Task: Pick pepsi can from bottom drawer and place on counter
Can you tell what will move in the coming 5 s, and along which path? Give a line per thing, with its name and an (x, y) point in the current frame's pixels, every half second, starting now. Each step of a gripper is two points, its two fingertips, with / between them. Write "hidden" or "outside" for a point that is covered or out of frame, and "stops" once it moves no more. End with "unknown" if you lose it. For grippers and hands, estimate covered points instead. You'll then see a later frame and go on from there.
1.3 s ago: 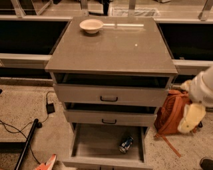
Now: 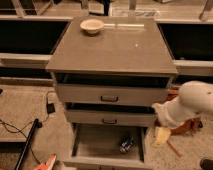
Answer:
robot gripper: (152, 106)/(153, 146) (141, 109)/(143, 149) (133, 111)/(136, 149) (126, 114)/(130, 149) (125, 119)/(130, 152) (124, 122)/(129, 153) (123, 128)/(128, 156) (123, 133)/(127, 157) (122, 136)/(125, 156) stops

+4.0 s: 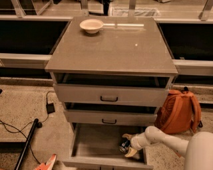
blue pepsi can: (126, 145) (126, 145) (126, 145) (125, 145) (125, 145) (124, 145) (124, 144) (126, 142) (132, 139) (139, 137) (142, 137)
robot gripper: (122, 136)/(125, 156) (123, 136)/(125, 155) (122, 136)/(124, 155) (121, 138)/(123, 154) (121, 139)/(122, 153) (120, 139)/(122, 153) (120, 137)/(121, 152) (122, 135)/(123, 150) (128, 132)/(129, 148) (135, 130)/(135, 147) (139, 130)/(138, 147)

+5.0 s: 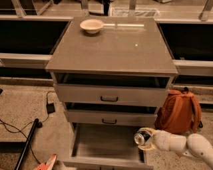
blue pepsi can: (142, 137) (143, 133) (144, 122) (146, 108) (148, 96) (147, 85) (147, 73) (147, 63) (146, 59) (145, 58) (145, 57)
robot gripper: (139, 130)/(138, 147) (139, 127)/(139, 143) (140, 118)/(140, 134) (141, 107)/(141, 122) (142, 98)/(143, 113) (141, 89)/(143, 104) (139, 76)/(143, 91) (138, 64)/(144, 80) (137, 57)/(144, 74) (136, 54)/(143, 72) (136, 52)/(142, 70)

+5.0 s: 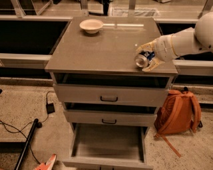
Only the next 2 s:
blue pepsi can: (145, 57) (144, 55) (143, 55) (141, 55) (139, 55)
robot gripper: (136, 52)/(142, 70) (135, 48)/(141, 68) (135, 44)/(142, 69) (136, 39)/(146, 73) (136, 34)/(149, 77)

